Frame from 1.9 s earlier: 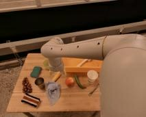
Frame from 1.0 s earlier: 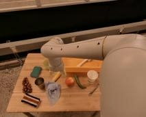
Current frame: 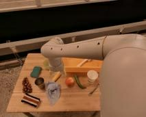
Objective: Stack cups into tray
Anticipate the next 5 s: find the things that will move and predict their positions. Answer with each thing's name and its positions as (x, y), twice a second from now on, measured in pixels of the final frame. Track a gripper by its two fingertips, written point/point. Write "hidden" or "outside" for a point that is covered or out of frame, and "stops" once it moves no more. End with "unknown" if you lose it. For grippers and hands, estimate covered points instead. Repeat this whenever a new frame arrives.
robot's right gripper: (51, 77)/(65, 75) (51, 77)/(65, 75) (47, 74)/(61, 72) (43, 70)/(56, 67) (42, 68)/(54, 65) (41, 68)/(54, 65) (41, 67)/(54, 63) (40, 66)/(52, 62) (39, 65)/(50, 61) (39, 65)/(49, 60) (42, 63)/(53, 59)

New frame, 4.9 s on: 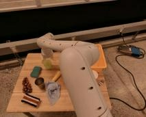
translucent green cup: (48, 65) (48, 65) (48, 65) (48, 65) (49, 61) (50, 58) (54, 55) (60, 55) (66, 57) (69, 60) (71, 62)
robot's right gripper: (42, 63)/(52, 59) (45, 63)/(56, 60) (47, 64)/(57, 61) (50, 64)/(53, 63) (51, 62)/(52, 61) (52, 58)/(53, 58) (57, 55)/(58, 55) (64, 55)/(65, 55) (70, 58)/(71, 58) (72, 60)/(75, 61) (69, 62)/(80, 64)

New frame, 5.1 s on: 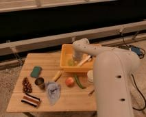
robot's right gripper: (69, 62)/(80, 65) (68, 63)/(81, 65) (66, 60)/(80, 62) (63, 57)/(78, 57) (50, 59)/(65, 57) (38, 71)/(53, 65) (31, 82)/(46, 74) (36, 84)/(50, 76) (39, 82)/(53, 75) (39, 83)/(53, 76) (42, 83)/(50, 78)

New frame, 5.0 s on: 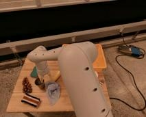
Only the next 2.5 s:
metal cup: (40, 83) (42, 82) (45, 75) (49, 66) (54, 59) (62, 55)
robot's right gripper: (42, 83)/(50, 78) (46, 79)/(47, 79) (44, 75)/(45, 75) (49, 66)/(50, 66) (58, 58)/(59, 58) (65, 55)/(66, 54)

